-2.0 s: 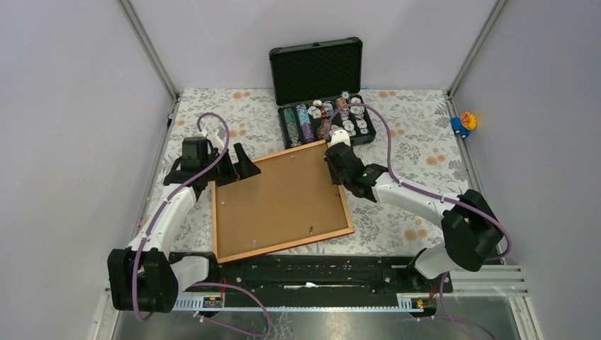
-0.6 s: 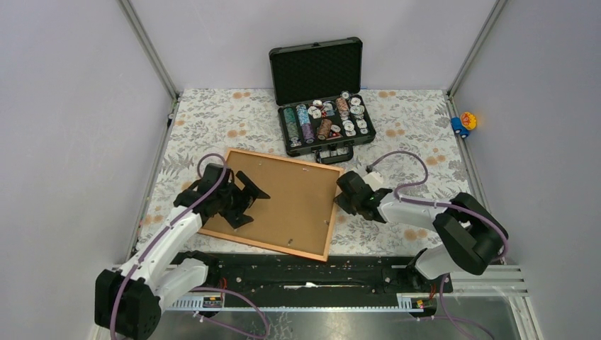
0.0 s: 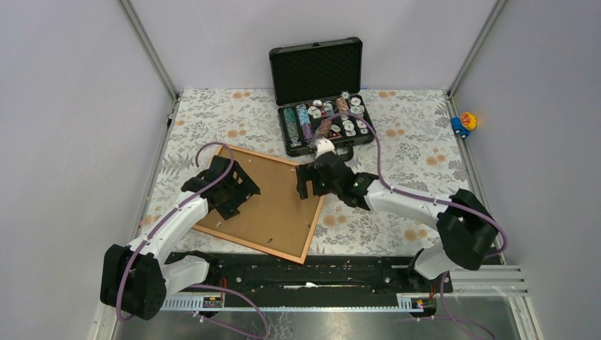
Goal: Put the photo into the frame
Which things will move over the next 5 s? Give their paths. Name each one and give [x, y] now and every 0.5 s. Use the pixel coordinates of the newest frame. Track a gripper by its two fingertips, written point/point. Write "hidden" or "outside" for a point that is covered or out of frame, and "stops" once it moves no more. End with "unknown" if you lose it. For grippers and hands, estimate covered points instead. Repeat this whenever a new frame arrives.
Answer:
wooden picture frame: [260, 201] [260, 201] [260, 201] [260, 201] [260, 201] [260, 201] [259, 199] [254, 197] [249, 199] stops
robot's left gripper: [238, 211]/[258, 193] [241, 176]/[265, 170] [237, 170]/[262, 169] [235, 170]/[260, 168] [234, 170]/[259, 167] [234, 171]/[259, 168] [234, 171]/[258, 168] [233, 170]/[258, 167] [231, 173]/[254, 166] [255, 178]/[269, 163] [239, 170]/[257, 155]
robot's right gripper: [299, 188]/[322, 180] [293, 173]/[305, 160] [294, 174]/[303, 163] [297, 166]/[300, 162] [296, 171]/[311, 162] [293, 172]/[309, 163] [293, 168]/[303, 162] [299, 162]/[301, 162] [291, 167]/[307, 160] [288, 170]/[306, 166] [288, 175]/[306, 169]

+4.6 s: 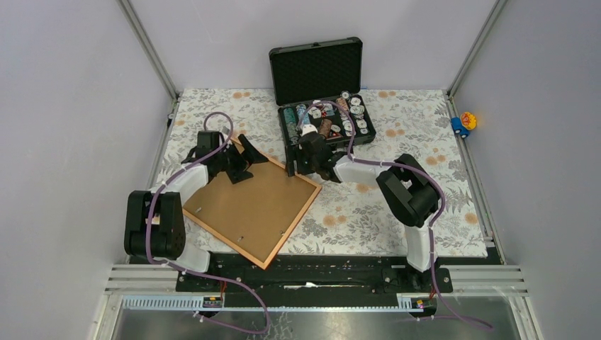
robot's left gripper: [253, 174]/[267, 159] [238, 166]/[257, 151] [241, 156]/[262, 146] [248, 153]/[266, 143] [256, 157]/[269, 143] [256, 154]/[269, 143] [259, 150]/[267, 143] [262, 146]/[264, 144] [255, 155]/[271, 141] [220, 207]/[241, 189] [217, 231]/[233, 210]

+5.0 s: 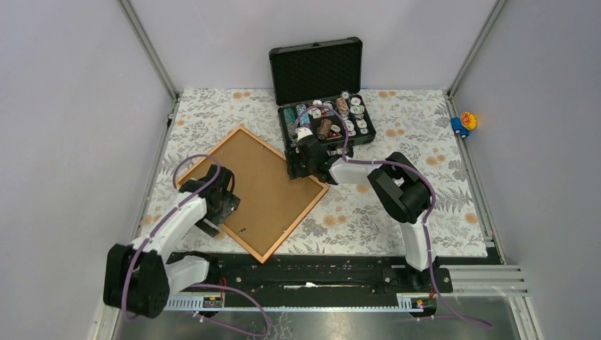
robot's left gripper: [217, 231]/[232, 210] [209, 211]/[227, 195] [208, 218]/[224, 198] [220, 231]/[232, 214] [223, 230]/[229, 222] [223, 229]/[228, 224] [217, 227]/[236, 209] [193, 203]/[208, 183] [192, 200]/[203, 184] stops

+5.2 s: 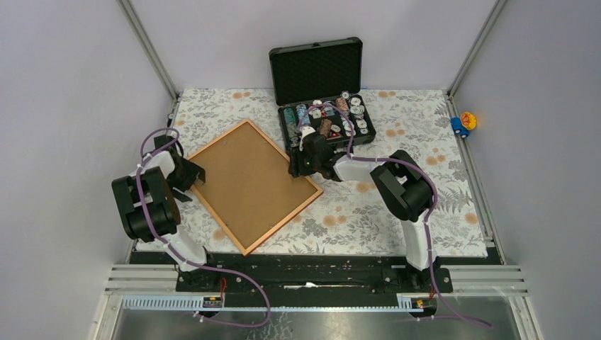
robot's left gripper: [190, 199]/[202, 182] [194, 192]/[197, 187] [194, 192]/[198, 187] [188, 194]/[200, 181] [191, 196]/[197, 190] [188, 197]/[197, 188] [190, 199]/[199, 189] [195, 193]/[197, 191] [187, 187]/[201, 172] [210, 148]/[225, 135] [205, 134]/[225, 131]

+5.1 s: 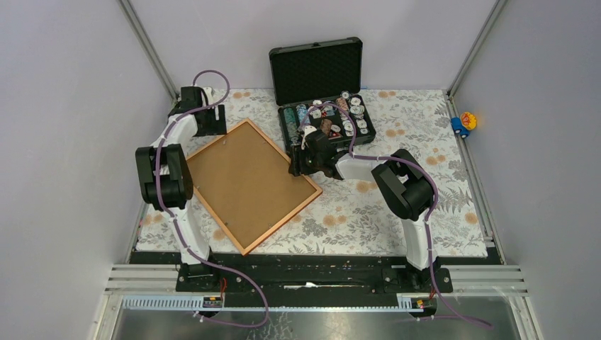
robot's left gripper: [205, 134]/[225, 132] [208, 142]/[227, 142] [208, 142]/[223, 142] [210, 142]/[217, 141] [200, 147]/[219, 142] [200, 149]/[220, 145] [200, 152]/[218, 149] [202, 151]/[220, 147] [205, 149]/[218, 146] [220, 137]/[244, 133] [239, 132]/[264, 132]

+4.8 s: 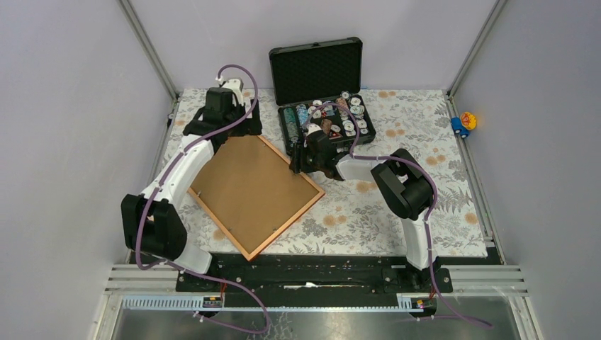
robot's left gripper: [235, 126]/[261, 126] [250, 129]/[274, 129] [251, 125]/[276, 126] [233, 128]/[260, 124] [246, 132]/[271, 130] [253, 140]/[278, 138] [260, 158]/[279, 144] [263, 153]/[274, 138] [266, 148]/[272, 138] [265, 143]/[270, 138] [252, 131]/[274, 121]
robot's right gripper: [291, 167]/[302, 165] [290, 167]/[304, 164] [298, 179]/[319, 175] [306, 184]/[329, 181] [309, 199]/[331, 200] [306, 181]/[330, 180] [288, 170]/[309, 166] [289, 167]/[304, 163] [284, 164]/[296, 161] stops

